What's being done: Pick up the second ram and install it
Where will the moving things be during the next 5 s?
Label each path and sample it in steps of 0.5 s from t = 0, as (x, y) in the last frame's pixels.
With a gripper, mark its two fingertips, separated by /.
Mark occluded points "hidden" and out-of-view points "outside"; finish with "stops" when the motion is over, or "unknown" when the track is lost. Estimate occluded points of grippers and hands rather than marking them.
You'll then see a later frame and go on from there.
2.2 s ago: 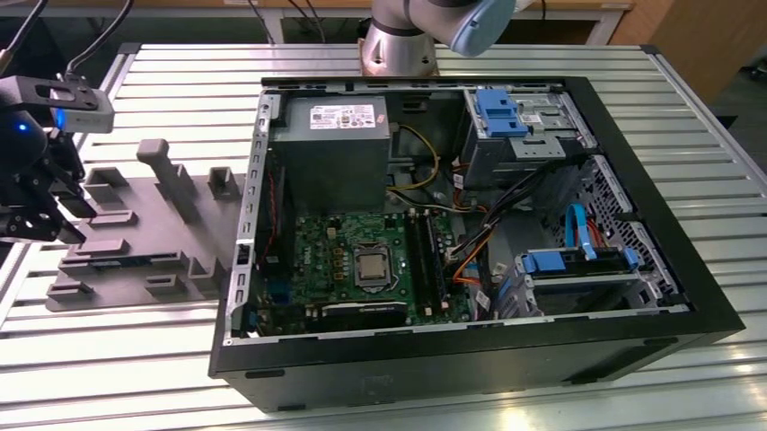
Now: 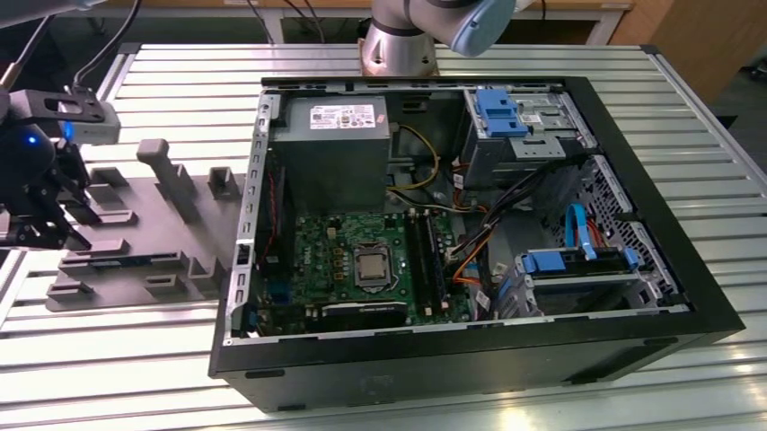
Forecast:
gripper: (100, 240)/(92, 263) (102, 242)/(95, 265) (103, 243)/(96, 266) (106, 246)/(98, 269) (109, 250)/(102, 273) (110, 252)/(103, 275) (111, 252)/(104, 275) (114, 255)/(107, 278) (117, 256)/(111, 279) stops

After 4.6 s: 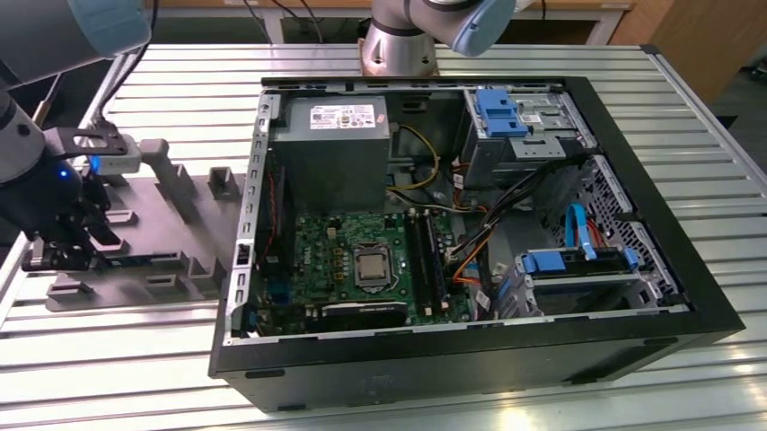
gripper: (120, 258)/(113, 280) (122, 259)/(116, 282) (125, 261)/(119, 283) (128, 262)/(122, 284) (129, 266)/(125, 282) (129, 267)/(125, 282) (129, 269)/(126, 280) stops

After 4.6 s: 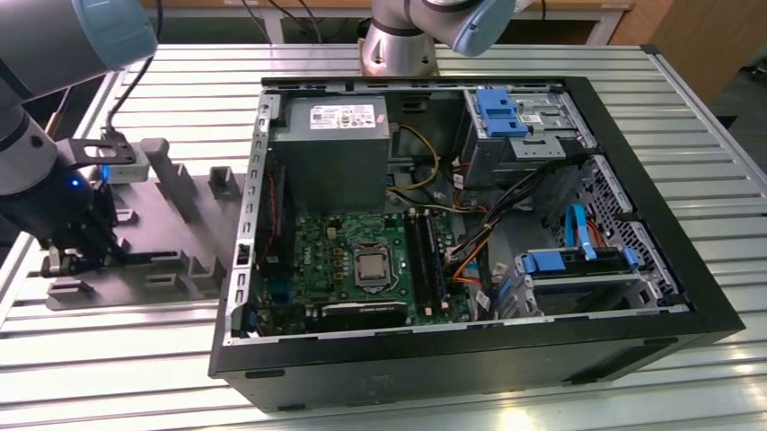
dark RAM stick: (120, 260) (119, 258) (117, 256) (115, 254) (113, 252) stops

